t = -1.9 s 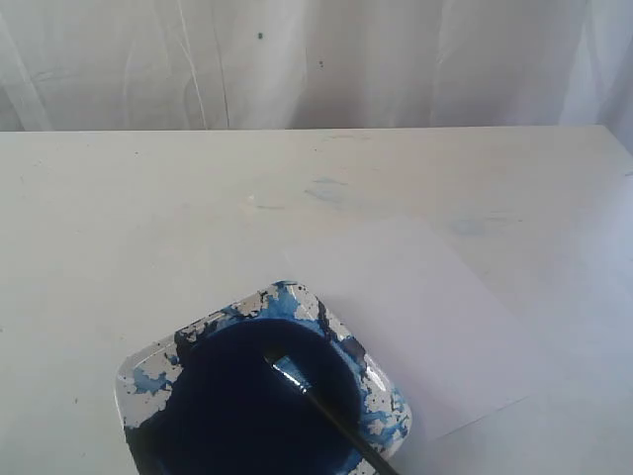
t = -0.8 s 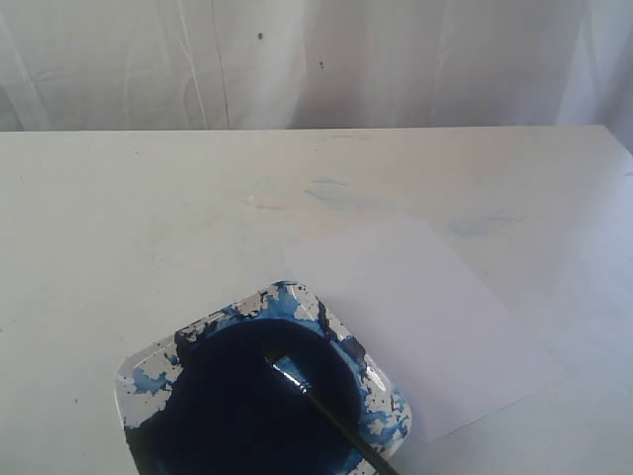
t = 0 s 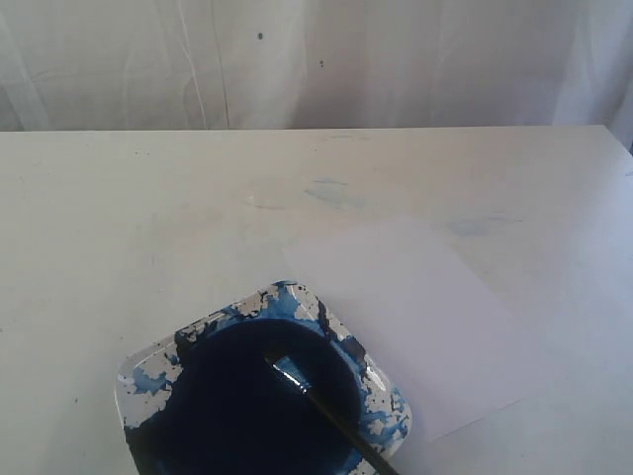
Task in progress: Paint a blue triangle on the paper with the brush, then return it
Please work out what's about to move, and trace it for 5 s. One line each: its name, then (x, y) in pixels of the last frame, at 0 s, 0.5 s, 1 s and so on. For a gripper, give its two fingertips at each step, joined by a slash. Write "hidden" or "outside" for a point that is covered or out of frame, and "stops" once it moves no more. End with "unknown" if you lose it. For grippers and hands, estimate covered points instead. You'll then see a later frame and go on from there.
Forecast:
left gripper: outside outside outside outside (290, 235)/(299, 218) (296, 247)/(303, 234) (302, 260)/(307, 249) stops
right gripper: outside outside outside outside (451, 199)/(452, 184) (452, 199)/(453, 185) (453, 200)/(454, 185) (421, 223)/(421, 206) (389, 246)/(389, 227) (357, 269)/(356, 248) (299, 440)/(316, 374)

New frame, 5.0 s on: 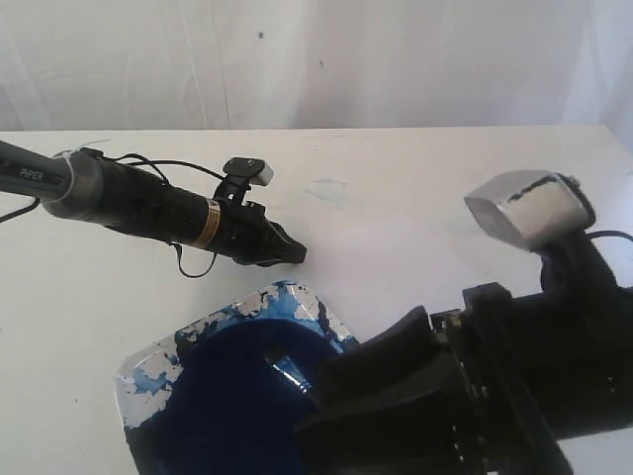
right gripper: (299, 440)/(316, 374) (379, 240)/(408, 201) outside (619, 241)/(631, 218) (467, 415)/(525, 356) (471, 458)/(528, 441) (478, 473)/(533, 473) (464, 473)/(518, 473) (452, 473)/(502, 473) (444, 473)/(479, 465) (449, 450)/(480, 427)

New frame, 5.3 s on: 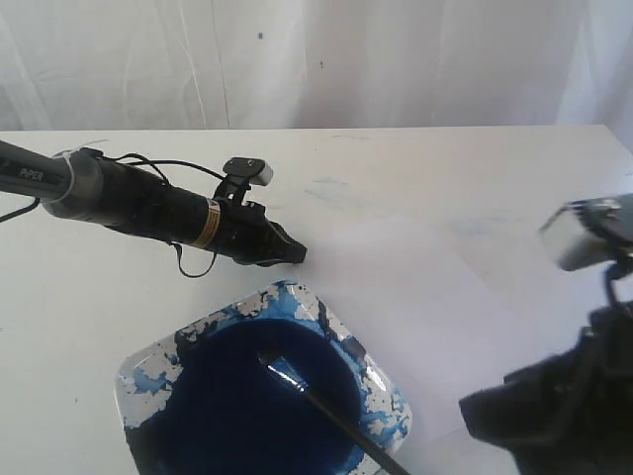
black-handled paintbrush: (377, 452) (377, 452) (377, 445) (376, 406) (376, 388) (377, 386) (378, 386) (379, 386) (376, 378) (373, 369) (370, 361)
right gripper: (462, 412)/(506, 382) (453, 447)/(488, 434) (440, 472)/(466, 468) (416, 456)/(431, 434) (405, 409)/(417, 379) (413, 391)/(432, 361) (430, 405)/(456, 377) (447, 420)/(480, 394) (452, 398)/(473, 368) (455, 368)/(458, 331) (457, 342)/(447, 300)

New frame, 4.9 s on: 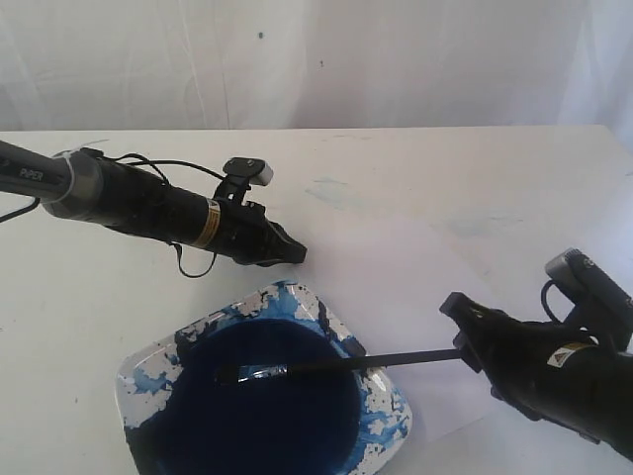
black-handled paintbrush: (371, 361) (369, 360) (366, 356) (365, 345) (369, 324) (373, 303) (363, 268) (333, 215) (348, 201) (362, 187) (388, 162)
right gripper: (458, 343)/(446, 302) (454, 338)/(450, 293) (443, 328)/(443, 284) (435, 307)/(437, 267) (438, 276)/(446, 242) (442, 244)/(454, 216) (420, 206)/(434, 181) (358, 156)/(371, 130) (358, 145)/(380, 116) (358, 135)/(389, 102) (392, 100)/(421, 67)

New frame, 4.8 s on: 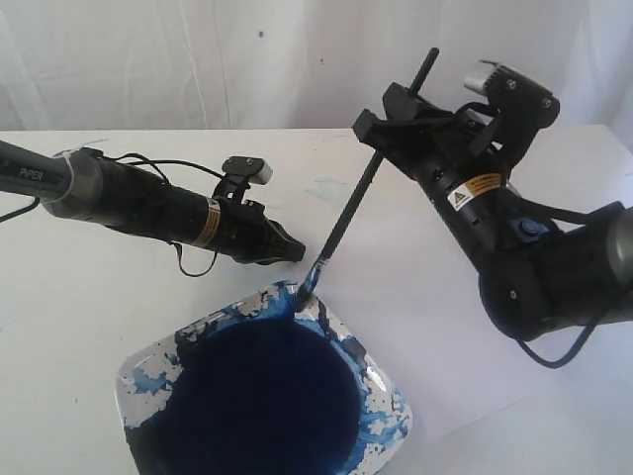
black-handled paintbrush: (367, 179) (420, 137) (470, 141) (495, 161) (504, 169) (506, 157) (506, 138) (470, 144) (425, 156) (418, 170) (438, 186)
right gripper: (359, 125)/(391, 92) (440, 62)/(467, 29) (488, 64)/(521, 41) (495, 92)/(538, 76) (488, 108)/(541, 93) (487, 93)/(536, 75) (488, 70)/(529, 47) (458, 80)/(489, 54) (421, 99)/(439, 70) (418, 116)/(434, 91) (438, 132)/(458, 115)

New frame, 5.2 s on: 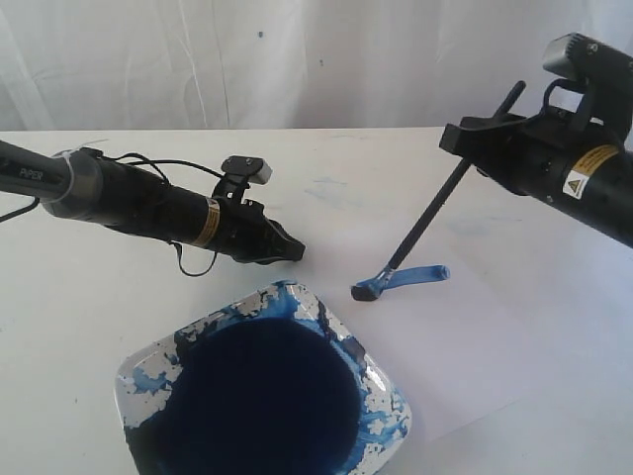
black-handled paintbrush: (444, 191) (461, 211) (494, 234) (533, 266) (563, 278) (563, 236) (538, 189) (532, 188) (532, 206) (532, 223) (532, 235)
right gripper: (445, 138)/(466, 123) (467, 166)/(486, 148) (500, 202)/(516, 177) (547, 240)/(562, 207) (591, 253)/(605, 212) (594, 223)/(605, 173) (523, 171)/(549, 137) (514, 164)/(544, 136) (512, 180)/(543, 155) (510, 195)/(542, 174) (508, 206)/(542, 186)

